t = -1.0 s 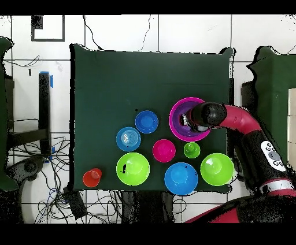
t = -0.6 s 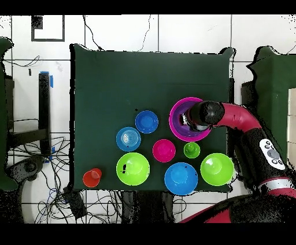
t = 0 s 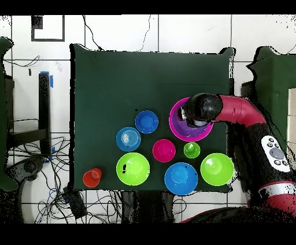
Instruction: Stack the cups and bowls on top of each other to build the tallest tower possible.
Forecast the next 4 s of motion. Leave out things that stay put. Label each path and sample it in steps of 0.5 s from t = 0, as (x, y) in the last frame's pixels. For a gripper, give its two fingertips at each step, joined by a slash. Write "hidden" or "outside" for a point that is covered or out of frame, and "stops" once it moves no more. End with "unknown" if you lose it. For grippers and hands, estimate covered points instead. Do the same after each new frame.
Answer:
gripper: (187, 115)/(187, 115) (186, 113)/(186, 113) (176, 115)/(176, 115) (153, 118)/(153, 118) (135, 124)/(135, 124) (138, 135)/(138, 135) (150, 143)/(150, 143) (162, 151)/(166, 152) (161, 156)/(171, 159)

